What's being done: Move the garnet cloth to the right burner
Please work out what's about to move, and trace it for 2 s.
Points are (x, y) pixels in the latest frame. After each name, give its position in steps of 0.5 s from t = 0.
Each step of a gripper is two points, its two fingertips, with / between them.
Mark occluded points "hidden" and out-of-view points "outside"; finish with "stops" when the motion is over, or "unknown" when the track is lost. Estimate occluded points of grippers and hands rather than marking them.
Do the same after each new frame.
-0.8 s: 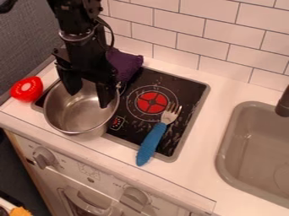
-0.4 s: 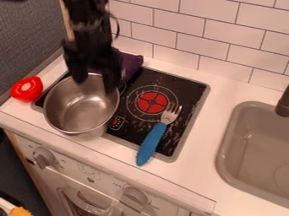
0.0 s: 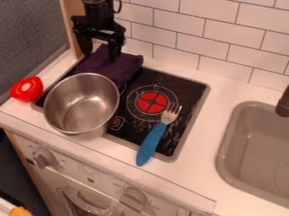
dark purple cloth: (110, 66) (110, 64) (119, 66) (163, 78) (190, 84)
black robot gripper: (87, 55)/(113, 62) (91, 58)/(115, 65) (101, 64)/(125, 73) (144, 73)/(169, 81) (170, 78)/(196, 87)

